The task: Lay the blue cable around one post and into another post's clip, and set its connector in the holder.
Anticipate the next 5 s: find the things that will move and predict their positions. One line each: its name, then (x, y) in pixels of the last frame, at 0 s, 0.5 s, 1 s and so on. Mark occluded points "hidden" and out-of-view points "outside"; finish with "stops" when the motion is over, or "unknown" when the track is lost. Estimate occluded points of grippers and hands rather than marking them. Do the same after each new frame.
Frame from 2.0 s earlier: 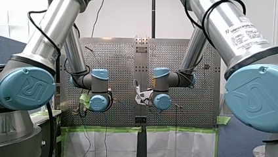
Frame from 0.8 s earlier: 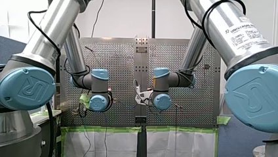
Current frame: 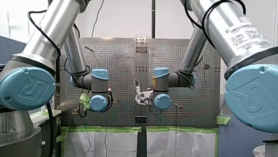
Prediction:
blue cable: (116, 107) (116, 107) (116, 107) (117, 107) (117, 108) (117, 109) (117, 110) (114, 107) (112, 104) (113, 93) (113, 82)
robot's left gripper: (109, 96) (109, 96) (109, 96) (109, 96) (110, 100) (110, 100) (110, 100) (107, 101) (103, 96) (108, 81) (107, 66)
robot's right gripper: (151, 93) (151, 93) (151, 93) (151, 93) (151, 102) (151, 103) (151, 103) (152, 99) (152, 85) (151, 64) (150, 46)

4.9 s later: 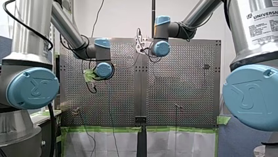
blue cable: (114, 84) (109, 74) (105, 66) (97, 62) (91, 63) (86, 64) (83, 65) (81, 64) (79, 63) (80, 64) (85, 66)
robot's left gripper: (107, 68) (101, 53) (95, 36) (86, 23) (82, 26) (79, 32) (74, 41) (66, 44) (70, 46) (72, 50) (76, 54)
robot's right gripper: (150, 49) (149, 31) (148, 25) (146, 26) (141, 24) (135, 23) (128, 26) (128, 25) (131, 29) (141, 36) (153, 47)

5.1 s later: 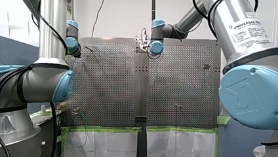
blue cable: (86, 66) (93, 66) (99, 66) (110, 71) (118, 78) (125, 84) (125, 87) (124, 87) stops
robot's left gripper: (78, 54) (80, 54) (81, 54) (81, 54) (81, 54) (81, 54) (81, 54) (82, 54) (82, 54) (84, 55) (85, 55)
robot's right gripper: (156, 48) (170, 55) (180, 63) (192, 80) (207, 99) (221, 118) (215, 124) (210, 108) (209, 103) (204, 101) (203, 101)

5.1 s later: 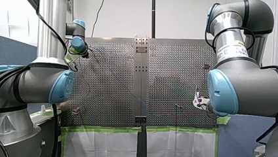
robot's left gripper: (85, 55) (83, 55) (81, 54) (79, 51) (77, 49) (75, 46) (79, 44) (81, 46) (81, 51) (80, 55) (83, 54)
robot's right gripper: (203, 101) (203, 102) (202, 102) (202, 102) (201, 102) (200, 101) (199, 101) (199, 101) stops

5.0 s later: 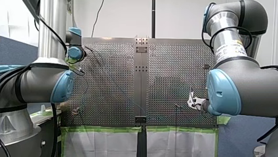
robot's left gripper: (83, 54) (79, 53) (81, 53) (82, 53) (82, 51) (82, 51) (77, 46) (79, 38) (85, 33) (84, 27) (84, 30)

